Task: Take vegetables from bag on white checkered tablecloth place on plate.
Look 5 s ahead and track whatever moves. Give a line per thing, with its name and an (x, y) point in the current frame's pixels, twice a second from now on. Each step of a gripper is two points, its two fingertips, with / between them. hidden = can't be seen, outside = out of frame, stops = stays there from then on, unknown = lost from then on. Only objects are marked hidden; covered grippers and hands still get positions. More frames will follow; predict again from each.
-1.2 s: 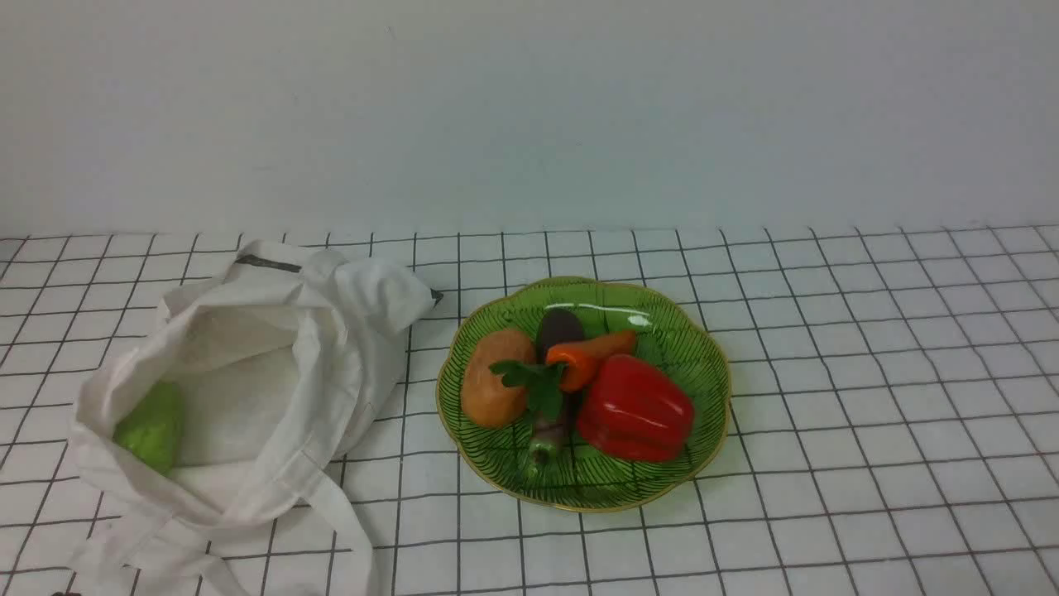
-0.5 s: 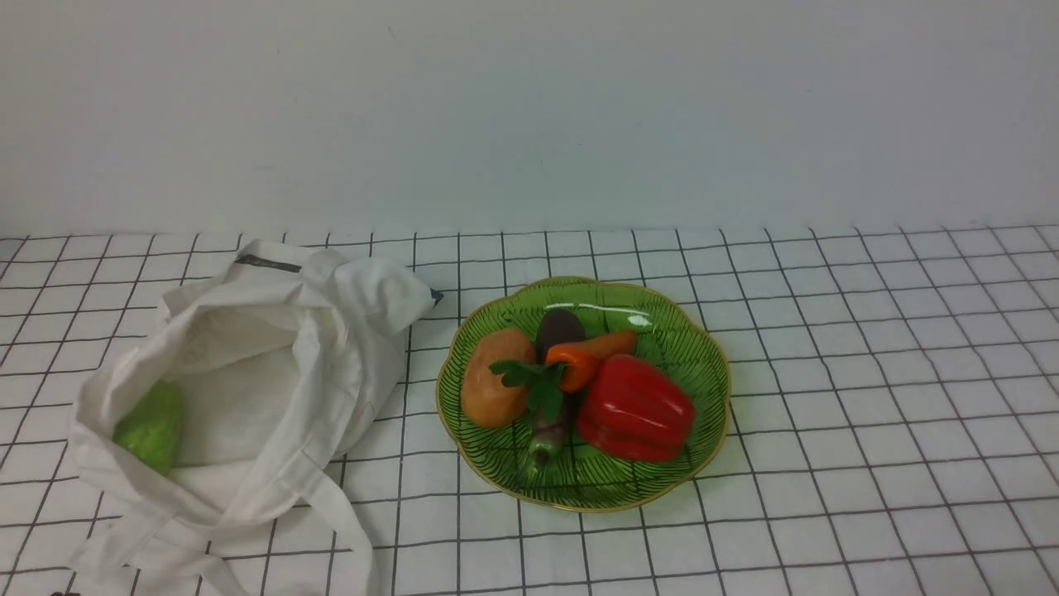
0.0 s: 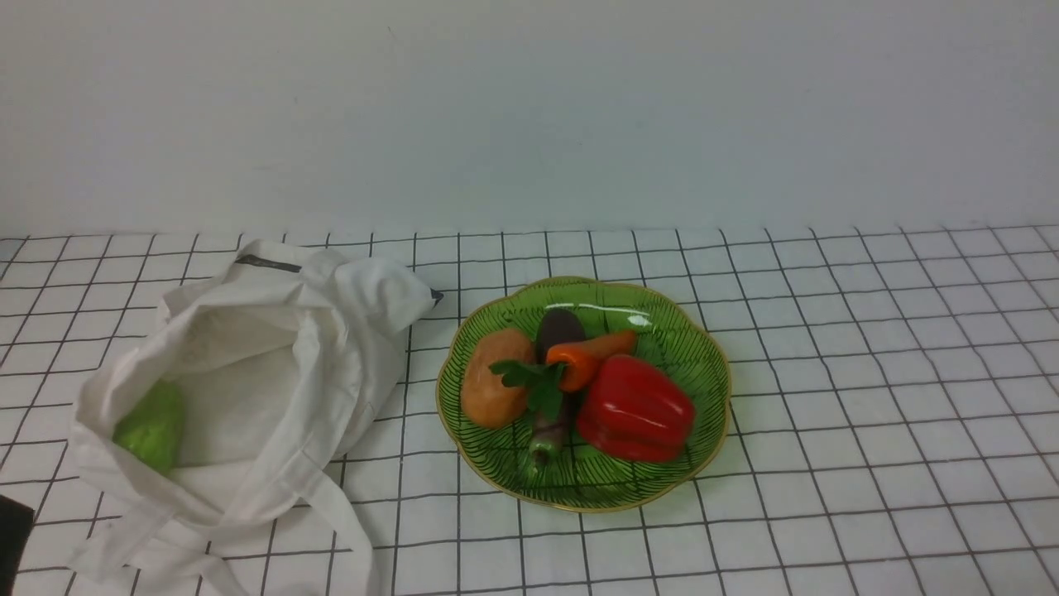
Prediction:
light green gourd: (147, 430) (147, 430) (147, 430) (147, 430) (145, 433) (142, 437) (145, 433) (192, 414) (331, 465) (538, 484) (609, 454)
red bell pepper: (635, 409) (635, 409) (635, 409) (635, 409) (635, 409) (635, 409) (635, 409) (635, 409) (635, 409) (639, 403) (652, 378)
robot's left gripper: (12, 510)/(12, 510) outside (195, 466)/(195, 466) (164, 415)/(164, 415) (125, 404)/(133, 403) (109, 427)/(165, 425) (113, 451)/(162, 450) (150, 427)/(204, 425) (304, 469)/(358, 477) (520, 478)/(561, 504) (578, 448)/(610, 476)

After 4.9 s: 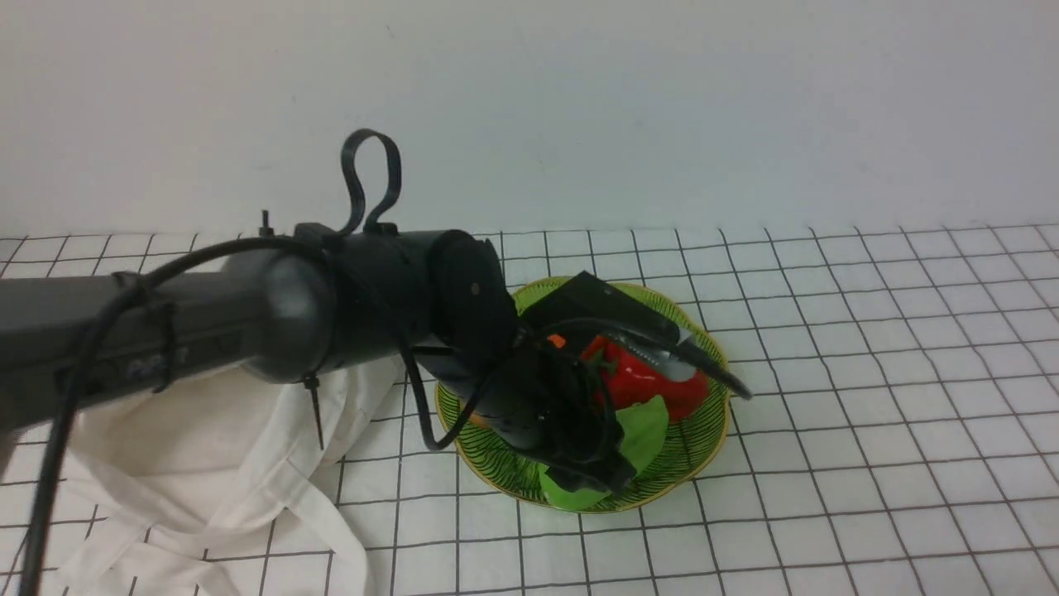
robot's left gripper: (575, 450)/(609, 477) (574, 426)/(620, 467) (531, 303)/(551, 317) (203, 287)/(203, 287) outside outside (14, 548)/(14, 548) outside stops

